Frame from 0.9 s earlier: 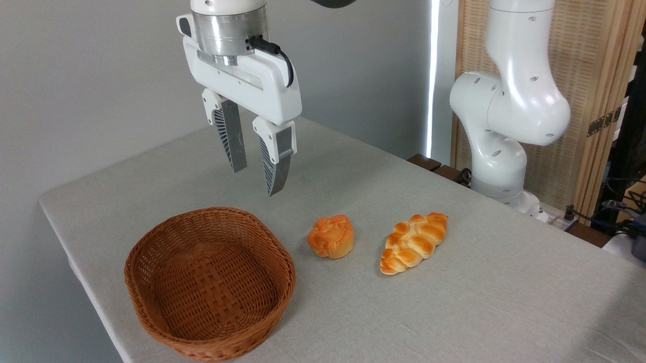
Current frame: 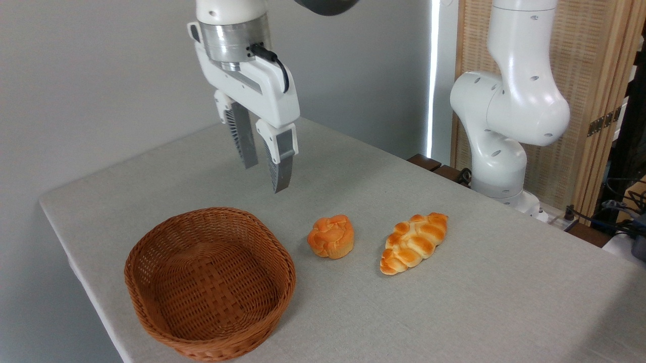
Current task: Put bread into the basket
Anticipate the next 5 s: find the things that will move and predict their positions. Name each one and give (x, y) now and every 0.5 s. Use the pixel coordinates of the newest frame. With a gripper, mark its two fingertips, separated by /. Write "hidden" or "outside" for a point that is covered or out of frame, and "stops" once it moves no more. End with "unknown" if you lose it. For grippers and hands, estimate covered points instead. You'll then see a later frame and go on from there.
round orange bread roll: (331, 236) (331, 236) (331, 236) (331, 236) (333, 232) (332, 234) (311, 221) (236, 199) (205, 214) (201, 229) (208, 256)
robot gripper: (280, 191)/(250, 166) (301, 203)/(289, 175) (324, 236)/(325, 206) (334, 250)/(336, 221) (338, 254)/(339, 226) (337, 247)/(338, 232) (316, 232)/(317, 220) (245, 212)/(243, 200) (216, 227)/(214, 215) (213, 242)/(211, 227) (213, 247)/(208, 219)

